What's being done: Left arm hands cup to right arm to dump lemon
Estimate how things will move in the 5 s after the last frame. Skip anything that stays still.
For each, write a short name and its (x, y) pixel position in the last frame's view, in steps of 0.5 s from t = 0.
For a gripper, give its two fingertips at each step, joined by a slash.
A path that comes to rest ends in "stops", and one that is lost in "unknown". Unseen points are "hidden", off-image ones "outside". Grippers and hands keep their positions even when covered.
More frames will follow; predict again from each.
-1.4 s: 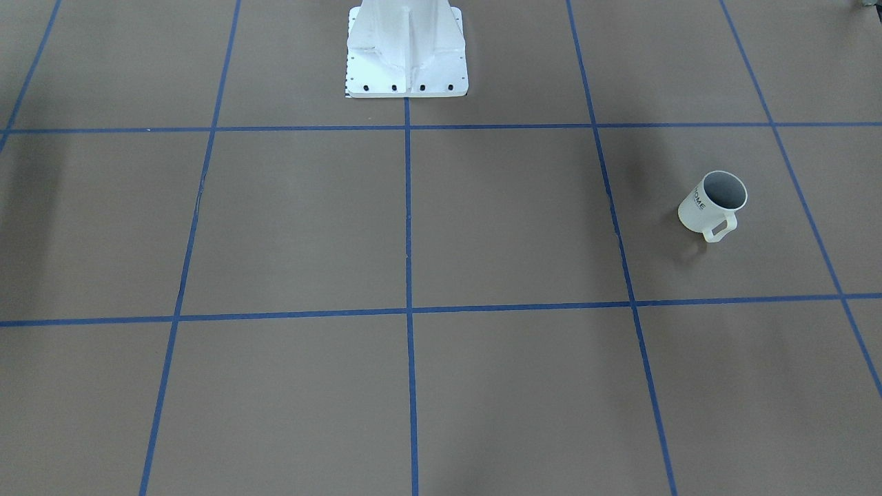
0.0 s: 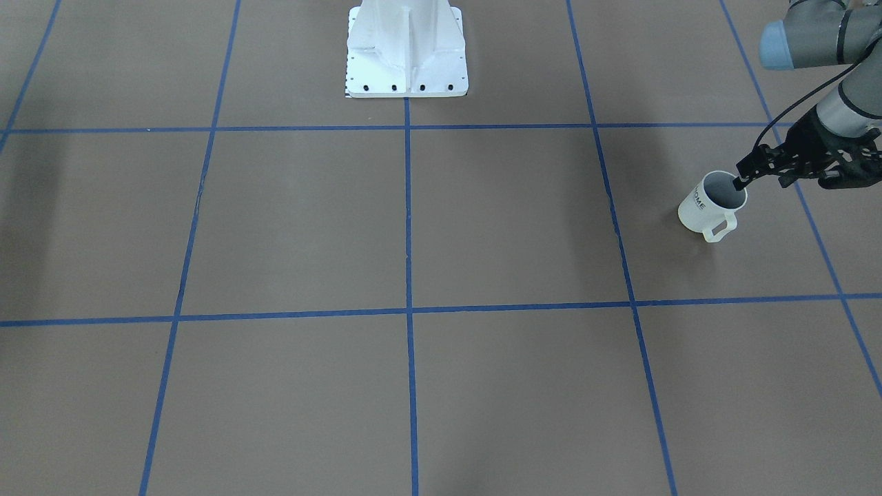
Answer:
white mug: (712, 205) (712, 205) (714, 206) (716, 207) (686, 226) (628, 257) (551, 285) (490, 299) (453, 294) (426, 268) (401, 243)
yellow-green lemon: hidden hidden hidden hidden hidden hidden hidden (482, 300) (445, 294) (417, 267) (392, 241)
robot's left gripper: (778, 185)/(736, 187) (761, 192)/(717, 194) (740, 197)/(723, 198) (735, 190)/(734, 190) (725, 209)/(723, 210) (646, 236)/(644, 237) (566, 263)/(564, 265) (496, 282)/(495, 284) (468, 271)/(467, 273) (436, 241)/(435, 243) (417, 221)/(415, 223)
robot's right gripper: outside outside outside outside outside (58, 285)/outside (237, 279)/(173, 309) (343, 224)/(291, 260) (387, 201)/(339, 237) (398, 200)/(350, 234) (398, 203)/(348, 236)

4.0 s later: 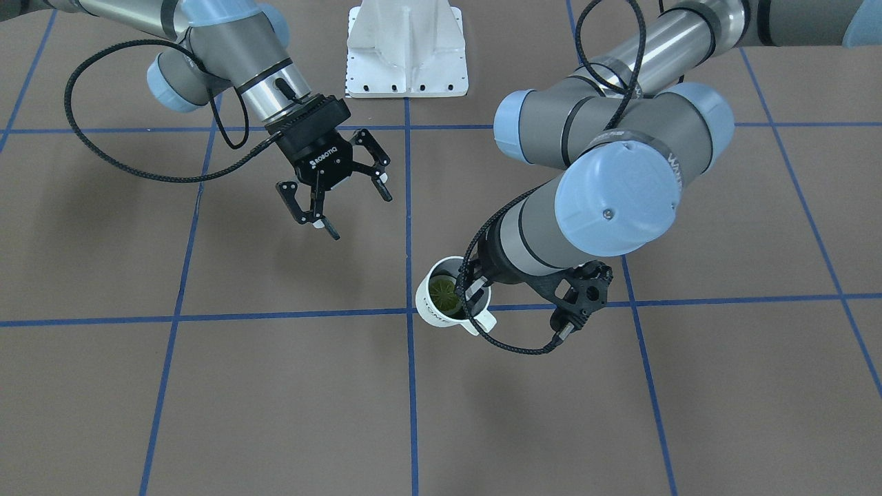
white mug: (452, 293) (425, 267) (400, 242) (383, 222) (375, 211) (373, 208) (361, 209) (348, 211) (335, 212) (148, 223) hidden
yellow-green lemon: (444, 293) (417, 266) (392, 240) (375, 219) (367, 210) (364, 206) (355, 208) (344, 211) (332, 215) (158, 226) hidden
robot's left gripper: (467, 270)/(466, 272) (436, 240)/(434, 242) (416, 220)/(415, 222) (401, 202)/(400, 204) (394, 192)/(392, 193) (392, 189)/(390, 190) (390, 186)/(388, 188) (409, 178)/(372, 203) (445, 198)/(397, 235) (477, 217)/(432, 258) (485, 221)/(441, 262)
robot's right gripper: (388, 201)/(340, 237) (398, 200)/(350, 234) (398, 203)/(348, 236) (399, 202)/(349, 235) (399, 202)/(349, 235) (398, 203)/(349, 235) (401, 202)/(354, 233) (400, 203)/(355, 232) (370, 212)/(321, 240) (202, 240)/(136, 259) (9, 215)/outside

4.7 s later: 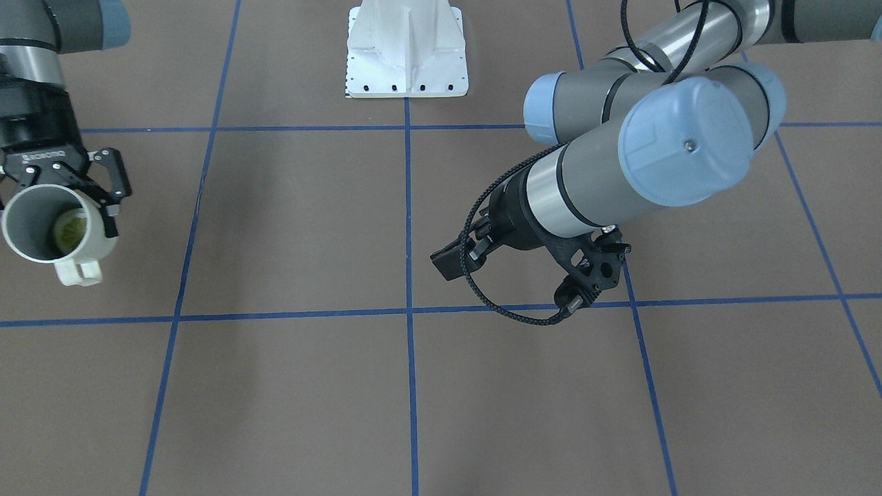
robot's left gripper: (482, 220)/(438, 260) (488, 223)/(444, 264) (496, 226)/(452, 268) (493, 224)/(448, 265) (493, 223)/(447, 264) (499, 225)/(453, 266) (521, 255)/(468, 285) (580, 291)/(520, 309) (603, 299)/(542, 315) stops
robot's right gripper: (111, 239)/(38, 253) outside outside outside outside outside outside outside outside outside outside

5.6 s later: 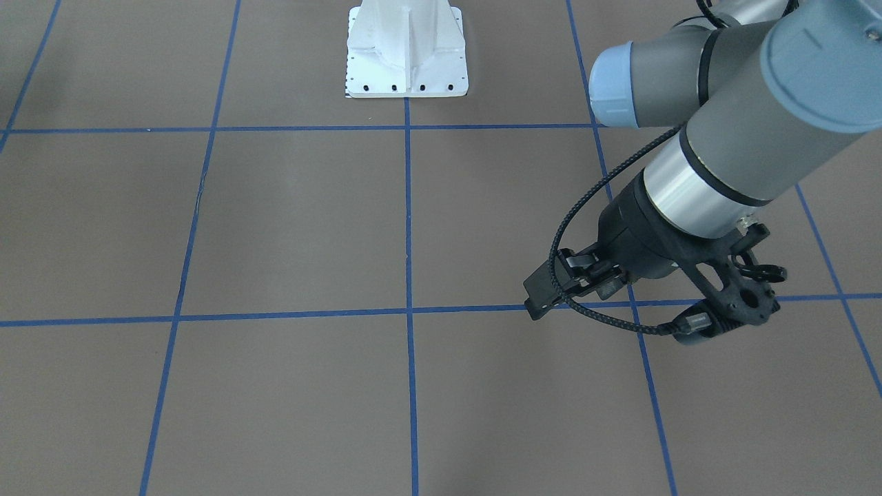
robot's left gripper: (596, 294)/(534, 311) (603, 298)/(539, 314) (603, 298)/(539, 313) (601, 297)/(537, 312) (595, 295)/(532, 310) (595, 295)/(532, 310) (603, 296)/(542, 311) (610, 276)/(551, 289) (580, 249)/(523, 258) (545, 233)/(487, 240) (531, 225)/(472, 231)
robot's right gripper: outside outside outside outside outside outside outside outside outside outside (161, 326)/(85, 338)

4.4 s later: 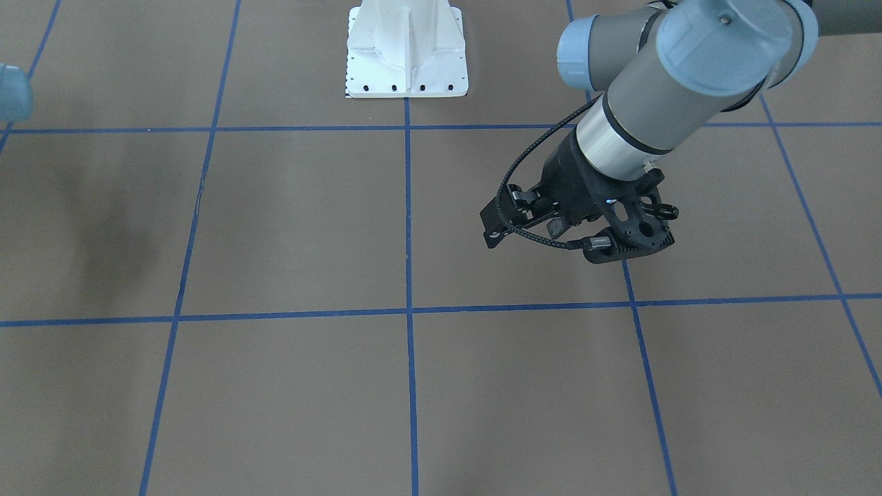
white mug: hidden hidden hidden (312, 248) (323, 240) (334, 231) (336, 230) (336, 230) (337, 232) (337, 233) (357, 251)
robot's left gripper: (548, 234)/(490, 241) (533, 226)/(474, 232) (503, 211)/(442, 212) (470, 197)/(405, 192) (430, 230)/(367, 227) (409, 233)/(353, 229) (392, 225)/(345, 221) (387, 228)/(353, 226) (381, 229)/(360, 228) (373, 229)/(371, 229) (378, 233)/(375, 233)
robot's right gripper: outside (141, 330)/(62, 341) (280, 292)/(217, 305) (341, 257)/(283, 268) (359, 241)/(302, 250) (363, 240)/(307, 248) stops

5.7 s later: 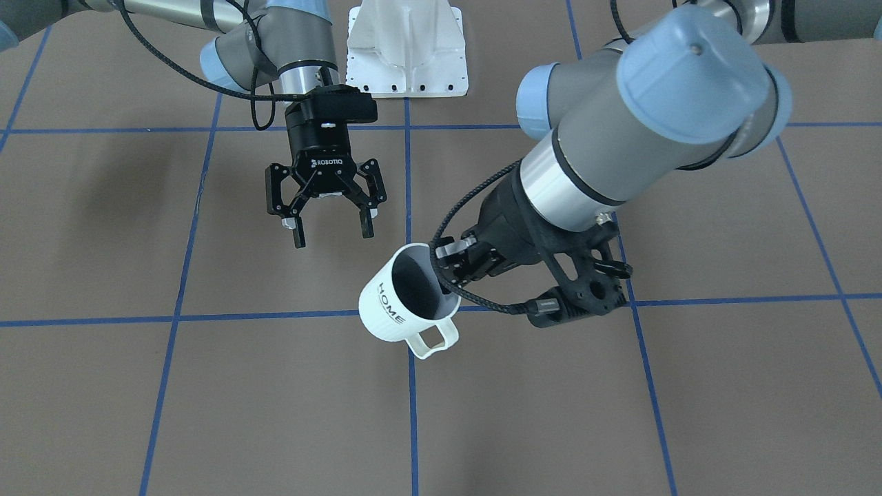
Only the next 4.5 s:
white mug: (409, 298) (548, 341) (687, 385) (754, 353) (791, 288) (774, 246) (733, 214) (726, 212) (720, 210) (717, 209)
robot's left gripper: (448, 286)/(445, 287) (568, 361)/(565, 362) (717, 390)/(714, 391) (820, 361)/(818, 361) (837, 286)/(835, 286) (808, 222)/(806, 222) (757, 206)/(755, 206) (745, 200)/(742, 200) (764, 195)/(732, 195) (838, 197)/(785, 191)
robot's right gripper: (366, 239)/(303, 248) (340, 261)/(269, 279) (251, 300)/(170, 330) (150, 287)/(71, 314) (56, 256)/outside (30, 227)/outside (21, 214)/outside (17, 199)/outside outside outside

